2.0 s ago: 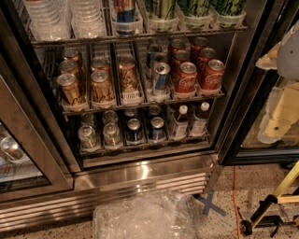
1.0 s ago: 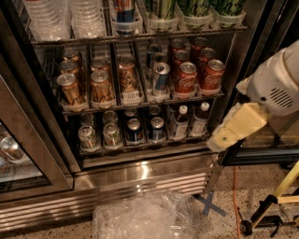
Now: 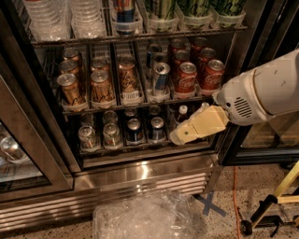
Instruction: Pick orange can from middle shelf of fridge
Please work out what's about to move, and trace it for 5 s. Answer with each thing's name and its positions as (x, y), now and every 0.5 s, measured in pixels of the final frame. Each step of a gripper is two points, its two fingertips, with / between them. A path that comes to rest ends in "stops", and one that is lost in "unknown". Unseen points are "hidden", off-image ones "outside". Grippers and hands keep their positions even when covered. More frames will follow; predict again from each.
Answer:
robot gripper with yellow fingers: (172, 138)/(213, 95) (140, 133)/(186, 97) (104, 127)/(152, 101) (85, 127)/(135, 106) (85, 121)/(135, 104) (80, 123)/(137, 106) (76, 125)/(139, 108) (80, 121)/(143, 106) (83, 110)/(146, 99) (84, 108)/(146, 99) (95, 101)/(147, 95)

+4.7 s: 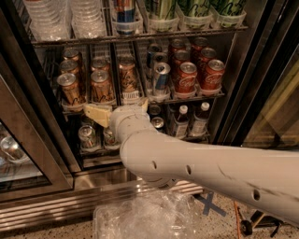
robot gripper with yellow fingers: (85, 107)/(147, 98) (100, 98)/(147, 93) (116, 89)/(148, 88) (113, 83)/(149, 81) (113, 80)/(149, 77) (113, 78)/(148, 75) (113, 75)/(146, 72) (114, 72)/(146, 69) (115, 70)/(147, 67) (116, 68)/(147, 65) (117, 67)/(145, 64)

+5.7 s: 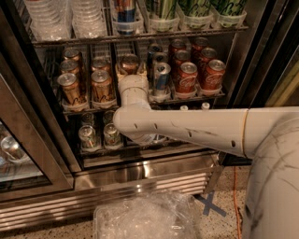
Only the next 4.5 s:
orange soda can: (129, 72) (130, 72) (130, 70) (132, 64) (135, 62) (130, 71) (127, 74) (125, 75) (117, 85) (100, 98)
robot gripper with yellow fingers: (118, 65)/(143, 63) (118, 65)/(143, 63) (118, 63)/(143, 60) (120, 57)/(146, 55) (120, 55)/(149, 52) (114, 63)/(143, 61) (111, 65)/(140, 64) (109, 66)/(139, 65) (100, 76)/(132, 74) (80, 88)/(117, 85)

